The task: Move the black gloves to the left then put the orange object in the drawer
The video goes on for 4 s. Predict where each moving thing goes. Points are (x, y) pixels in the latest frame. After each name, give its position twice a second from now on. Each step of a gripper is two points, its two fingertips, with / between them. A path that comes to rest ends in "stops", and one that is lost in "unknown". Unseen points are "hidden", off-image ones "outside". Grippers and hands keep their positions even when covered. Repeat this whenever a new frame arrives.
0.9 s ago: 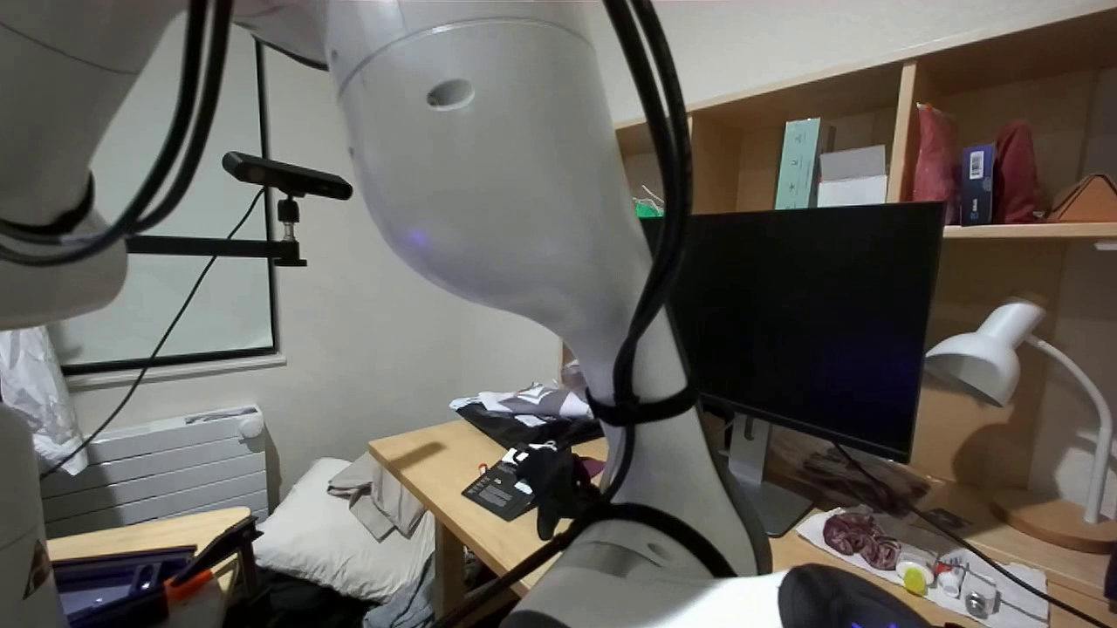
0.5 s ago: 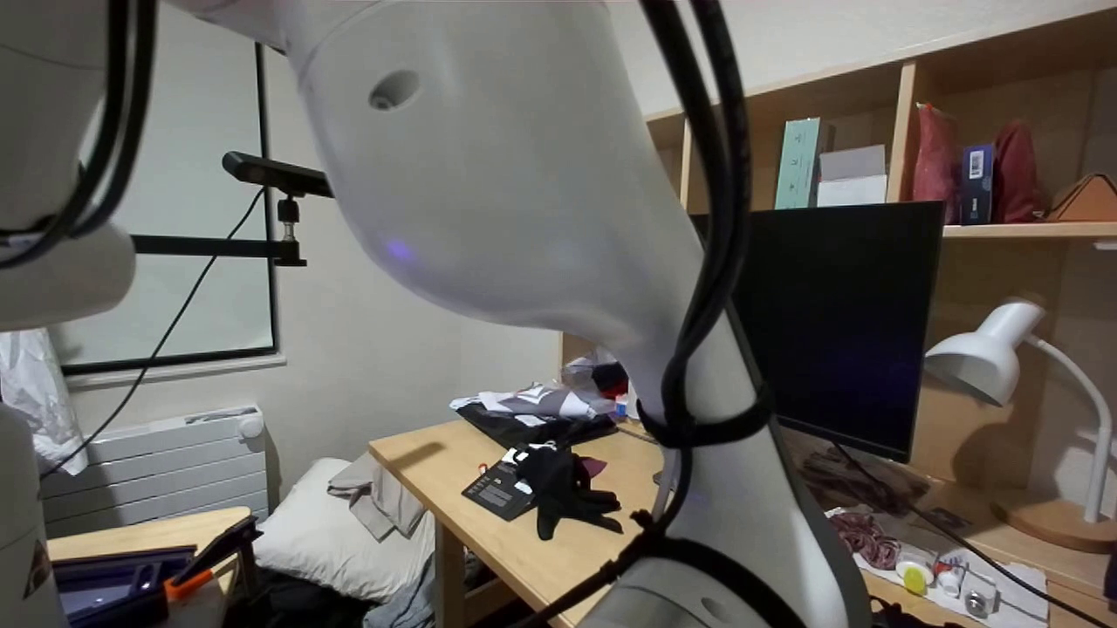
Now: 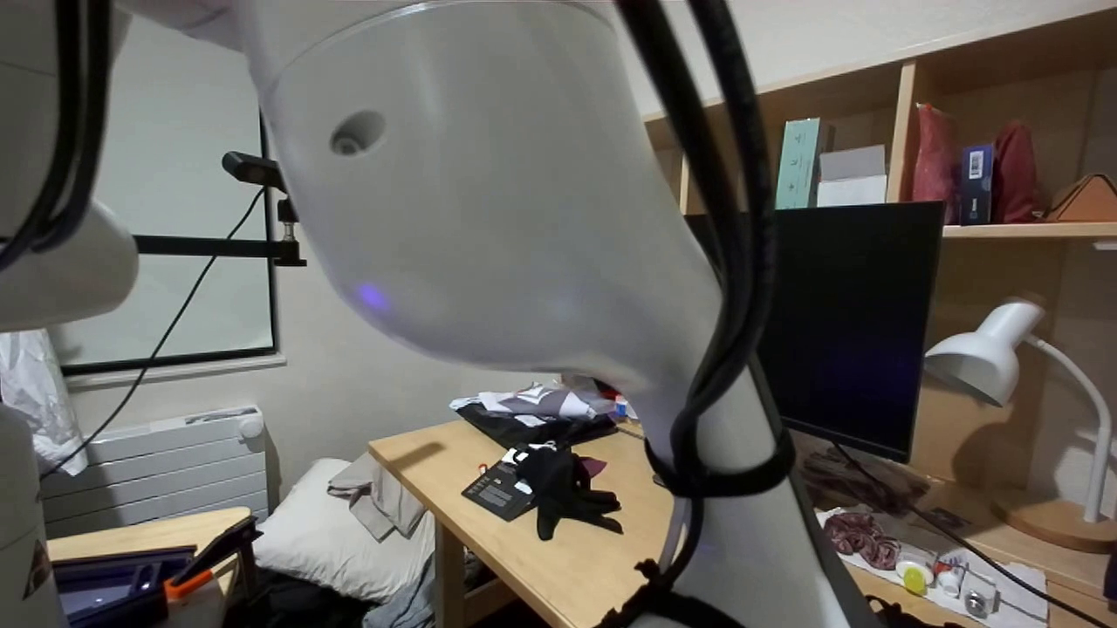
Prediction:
gripper: outside outside outside outside outside outside (511, 551)/(515, 476) (510, 535)/(497, 475) (591, 551)/(544, 499)

